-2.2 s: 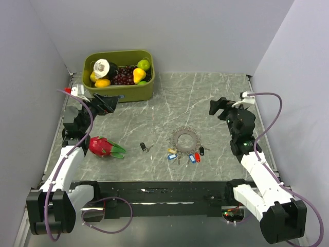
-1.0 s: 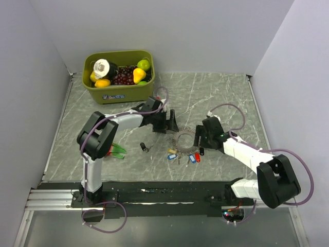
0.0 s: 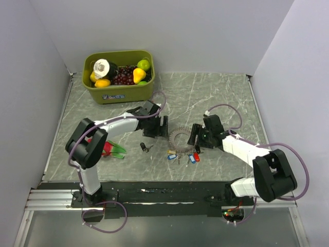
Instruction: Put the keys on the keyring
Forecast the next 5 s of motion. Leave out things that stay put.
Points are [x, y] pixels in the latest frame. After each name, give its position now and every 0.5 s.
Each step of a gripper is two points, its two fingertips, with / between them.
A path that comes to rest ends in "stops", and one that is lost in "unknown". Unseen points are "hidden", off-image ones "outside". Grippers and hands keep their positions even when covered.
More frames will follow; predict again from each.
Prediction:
large metal keyring with tagged keys: [182, 143] [182, 143] [181, 143] [177, 145] [176, 146] stops
robot's left gripper: [155, 137]/[168, 138] [164, 143]/[168, 143] [168, 143]/[168, 143] [159, 149]/[165, 150] [149, 139]/[161, 141] [148, 145]/[157, 143] [149, 141]/[156, 138] [156, 136]/[163, 135] [164, 141]/[166, 141] [148, 144]/[158, 143] [156, 143]/[165, 142]
robot's right gripper: [188, 143]/[200, 145] [189, 140]/[201, 142] [188, 140]/[200, 142] [180, 138]/[192, 138] [172, 139]/[183, 136] [172, 140]/[180, 139] [177, 137]/[186, 136] [187, 140]/[195, 142] [182, 150]/[190, 152] [179, 142]/[187, 144] [177, 151]/[185, 152]

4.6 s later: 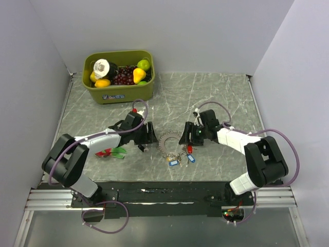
robot's left gripper: [148, 142]/[157, 141] [160, 142]/[168, 141] [163, 133]/[172, 133] [158, 140]/[166, 142] [170, 146]/[176, 151] [174, 151]/[177, 153] [173, 150]/[177, 153] [172, 152]/[176, 156] [173, 154]/[173, 154] [173, 149]/[173, 149] [175, 146]/[175, 146]
robot's right gripper: [179, 143]/[188, 145] [176, 153]/[184, 154] [173, 156]/[181, 157] [176, 151]/[184, 150] [182, 142]/[189, 141] [183, 143]/[189, 142] [183, 143]/[189, 141] [183, 143]/[189, 142] [183, 144]/[188, 142] [183, 143]/[189, 140] [177, 146]/[179, 141]

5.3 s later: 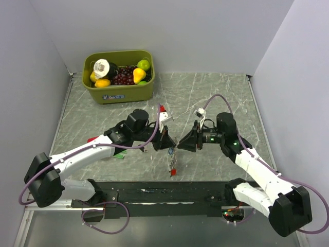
large metal keyring with tagged keys: [172, 155] [175, 152] [175, 154] [173, 150] [172, 148] [173, 149] [172, 147] [169, 146] [167, 147] [165, 152] [163, 148]
robot's left gripper: [175, 145]/[175, 145] [176, 145]/[176, 145] [174, 141]/[175, 144] [163, 130]/[166, 137] [168, 134]/[169, 137] [172, 137]/[173, 140] [173, 138]/[173, 138] [168, 138]/[168, 138] [164, 141]/[164, 141] [164, 145]/[164, 145] [165, 142]/[165, 142]
robot's right gripper: [177, 146]/[179, 142] [175, 146]/[176, 145] [176, 144]/[176, 144] [177, 139]/[177, 139] [175, 139]/[175, 139] [174, 139]/[174, 139] [174, 139]/[174, 139] [179, 140]/[185, 127] stops

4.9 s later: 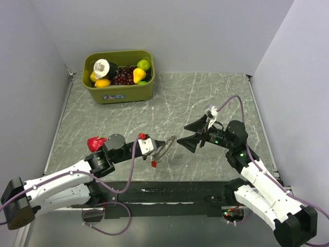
large metal keyring with tagged keys: [164, 150] [155, 133] [143, 127] [131, 121] [119, 121] [112, 121] [113, 122] [113, 122] [113, 122] [114, 122] [124, 127]
key with black tag: hidden [142, 148] [142, 148] [142, 148] [142, 148] hidden hidden hidden hidden [149, 145] [161, 142]
robot's left gripper: [165, 142]/[165, 142] [158, 127]/[158, 127] [149, 119]/[149, 119] [128, 108]/[128, 108] [112, 107]/[112, 107] [107, 106]/[107, 106] [107, 107]/[107, 107] [106, 108]/[106, 108] [107, 108]/[107, 108] [108, 108]/[108, 108] [119, 112]/[119, 112]
robot's right gripper: [177, 139]/[184, 127] [177, 140]/[184, 128] [176, 141]/[182, 130] [164, 146]/[172, 137] [143, 149]/[149, 139] [141, 149]/[145, 143] [143, 151]/[146, 146] [143, 156]/[145, 150] [144, 151]/[144, 151] [152, 148]/[152, 148] [161, 142]/[161, 142]

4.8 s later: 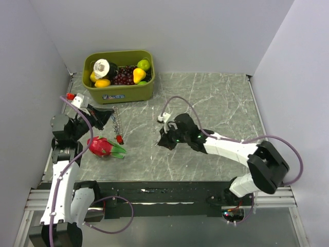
large metal keyring with tagged keys: [117, 124] [139, 133] [150, 138] [153, 142] [155, 147] [155, 147] [154, 149] stops
key with black tag: [158, 143] [167, 139] [172, 142] [171, 145] [169, 146] [166, 146] [160, 145] [157, 145] stops
robot's left gripper: [113, 110]/[113, 110] [135, 120]/[135, 120] [150, 129]/[150, 129] [150, 135]/[150, 135] [153, 138]/[153, 138] [153, 139]/[153, 139] [153, 141]/[153, 141] stops
robot's right gripper: [158, 144]/[158, 144] [168, 137]/[168, 137] [173, 141]/[173, 141] [172, 143]/[172, 143] [171, 144]/[171, 144] [166, 143]/[166, 143] [159, 143]/[159, 143] [156, 143]/[156, 143] stops

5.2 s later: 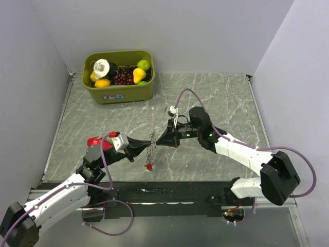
large metal keyring with tagged keys: [151, 150] [151, 152] [151, 154] [151, 157] [151, 158] [150, 159] [150, 161] [147, 164] [141, 172] stops
key with black tag: [155, 145] [154, 146] [154, 147] [154, 148] [154, 149] [153, 149] [153, 150] [149, 154] [135, 165] stops
robot's left gripper: [151, 142]/[151, 142] [150, 142]/[150, 142] [151, 145]/[151, 145] [151, 147]/[151, 147] [151, 147]/[151, 147] [151, 147]/[151, 147] [151, 146]/[151, 146] [145, 139]/[148, 148] [141, 131]/[147, 144] [124, 125]/[139, 129] [117, 133]/[131, 130]
robot's right gripper: [156, 143]/[156, 143] [158, 148]/[159, 139] [162, 151]/[161, 136] [157, 148]/[156, 140] [154, 148]/[153, 142] [153, 147]/[152, 143] [153, 146]/[153, 146] [153, 144]/[153, 144] [154, 143]/[154, 143] [148, 152]/[148, 152] [145, 163]/[145, 163]

